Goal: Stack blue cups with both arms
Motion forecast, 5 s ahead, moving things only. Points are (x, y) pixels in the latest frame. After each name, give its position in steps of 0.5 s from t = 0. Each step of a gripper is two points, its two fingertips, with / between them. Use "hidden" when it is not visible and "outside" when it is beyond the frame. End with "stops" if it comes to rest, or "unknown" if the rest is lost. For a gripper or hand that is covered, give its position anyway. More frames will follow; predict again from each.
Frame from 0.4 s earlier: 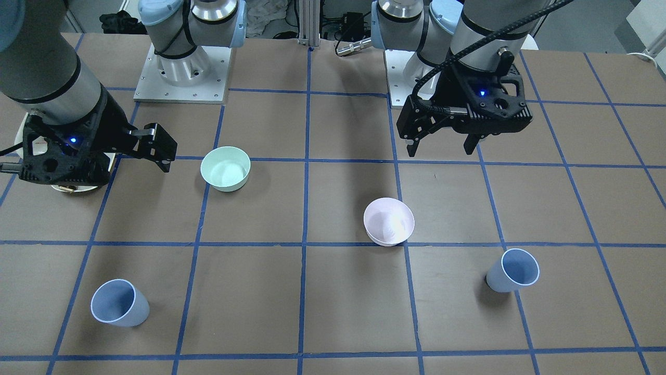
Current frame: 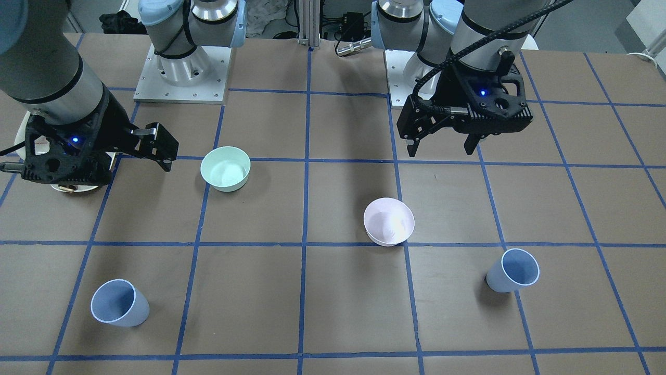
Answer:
blue cup: (513, 270) (513, 270) (513, 270) (513, 270) (513, 270) (453, 254) (361, 229) (322, 213) (316, 201) (309, 189) (307, 186)
blue cup: (120, 303) (120, 303) (120, 303) (120, 303) (120, 303) (120, 303) (120, 303) (120, 302) (120, 300) (121, 298) (156, 264)
robot's left gripper: (464, 151)/(412, 153) (466, 157)/(415, 160) (495, 213)/(450, 219) (524, 245)/(483, 249) (518, 265)/(492, 267) (472, 267)/(470, 268) (349, 241)/(347, 242) (293, 189)/(292, 189) (298, 181)/(285, 183) (352, 175)/(307, 182) (446, 143)/(393, 145)
robot's right gripper: (167, 165)/(111, 165) (167, 166)/(111, 165) (166, 169)/(110, 167) (155, 182)/(98, 181) (107, 247)/(52, 246) (93, 287)/(44, 284) (102, 295)/(56, 293) (116, 290)/(73, 287) (126, 292)/(93, 291) (111, 295)/(107, 295) (123, 279)/(121, 278)

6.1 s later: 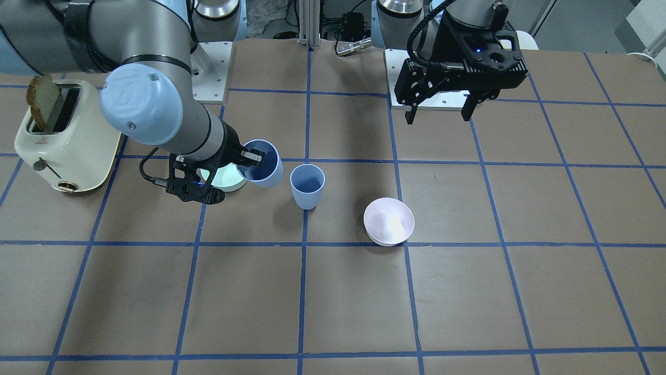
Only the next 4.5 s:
blue cup: (261, 164) (277, 162) (293, 160) (301, 162) (306, 165) (306, 169) stops
robot's right gripper: (244, 160)/(242, 159) (270, 150)/(268, 149) (278, 153)/(276, 152) (285, 153)/(283, 152) (288, 156)/(285, 155) (296, 161)/(270, 153) (254, 194)/(212, 185) (207, 198)/(160, 192) (186, 170)/(135, 168) (180, 138)/(128, 139)

